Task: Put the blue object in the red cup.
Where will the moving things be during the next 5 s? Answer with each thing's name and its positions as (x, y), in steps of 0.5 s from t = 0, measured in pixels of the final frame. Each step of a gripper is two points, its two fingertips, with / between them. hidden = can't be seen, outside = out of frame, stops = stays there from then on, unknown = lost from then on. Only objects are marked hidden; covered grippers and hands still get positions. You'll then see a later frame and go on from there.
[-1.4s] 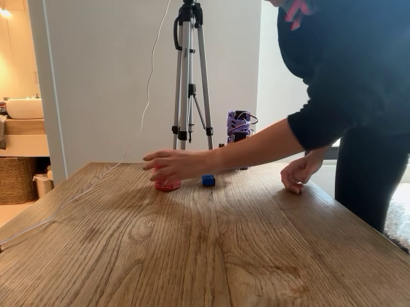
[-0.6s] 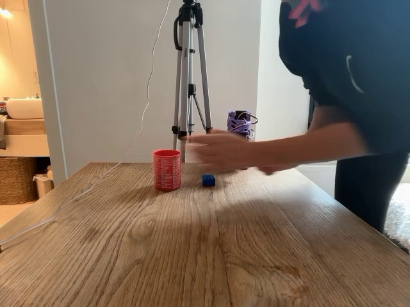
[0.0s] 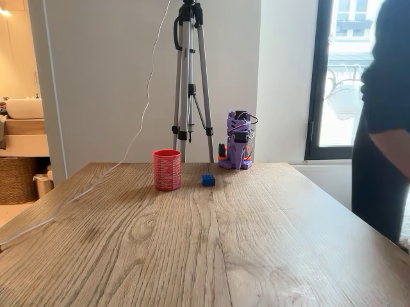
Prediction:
purple robot gripper: (238, 171)/(238, 169) (236, 170)/(236, 168) (235, 168)/(235, 166) (227, 163)/(228, 161) (219, 160)/(221, 159) (214, 162)/(217, 161) (211, 164)/(215, 163) (211, 167)/(216, 165) (210, 170)/(217, 167) (210, 172)/(216, 169) (208, 175)/(213, 172)

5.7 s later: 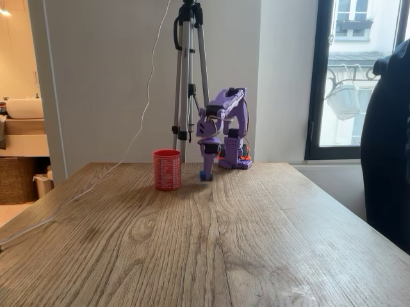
blue toy brick: (206, 176) (187, 159) (168, 142) (169, 137) hidden hidden hidden hidden hidden hidden hidden
purple robot gripper: (206, 178)/(209, 177) (186, 159)/(190, 160) (165, 140)/(171, 143) (167, 135)/(172, 139) (171, 135)/(175, 139) (173, 137)/(175, 139) (182, 133)/(183, 134) (222, 109)/(223, 109) (238, 93)/(239, 98) (242, 119)/(242, 122) (244, 155)/(243, 155)

